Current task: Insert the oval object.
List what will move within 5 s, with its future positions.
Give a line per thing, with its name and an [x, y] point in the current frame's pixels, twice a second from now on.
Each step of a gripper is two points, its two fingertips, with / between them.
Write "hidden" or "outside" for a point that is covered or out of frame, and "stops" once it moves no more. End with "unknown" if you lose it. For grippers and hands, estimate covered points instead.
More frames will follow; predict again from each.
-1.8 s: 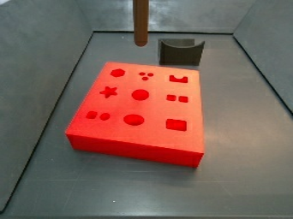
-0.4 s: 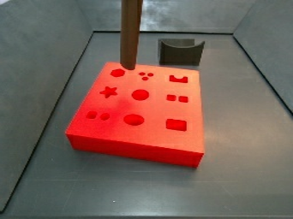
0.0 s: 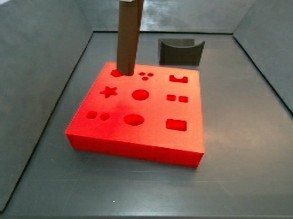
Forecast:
brown oval peg: [129, 32] [127, 35] [130, 48] [130, 48] [131, 49] [134, 48] [141, 43] [147, 51] [143, 62] [142, 65] [141, 64]
gripper: outside outside/[125, 5] [143, 19]/[128, 25] [142, 23]/[125, 28] [143, 19]/[124, 26] [144, 3]/[123, 9] [154, 1]/[135, 7] [159, 12]/[143, 20] [153, 39]/[138, 49] stops

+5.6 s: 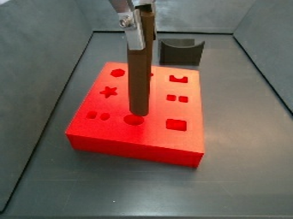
brown oval peg: [140, 64] [138, 66] [136, 69] [134, 68] [136, 46] [131, 44] [122, 52] [115, 56] [113, 56] [112, 54] [111, 52]
gripper: [150, 38]/[135, 47] [148, 38]/[133, 47] [146, 47]/[126, 56] [146, 49]/[121, 56] [149, 22]/[118, 26] [142, 16]/[111, 16] [128, 34]/[105, 30] [117, 40]/[99, 31] [107, 45]/[97, 32] [100, 40]/[100, 27] [94, 39]/[102, 25]

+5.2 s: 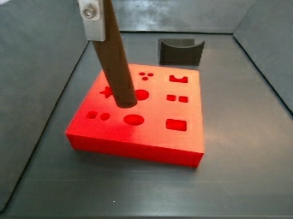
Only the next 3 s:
brown oval peg: [110, 51] [117, 64] [124, 77] [123, 84] [122, 92] [128, 95] [139, 91]
red block with shaped holes: [140, 112] [140, 112] [140, 112] [139, 112] [137, 113] [139, 113] [146, 107]
gripper: [96, 38]/[103, 25] [111, 58]/[120, 46] [110, 63]/[120, 50] [108, 72]/[118, 58] [109, 85]/[118, 69] [117, 91]/[126, 75] [131, 93]/[138, 79]

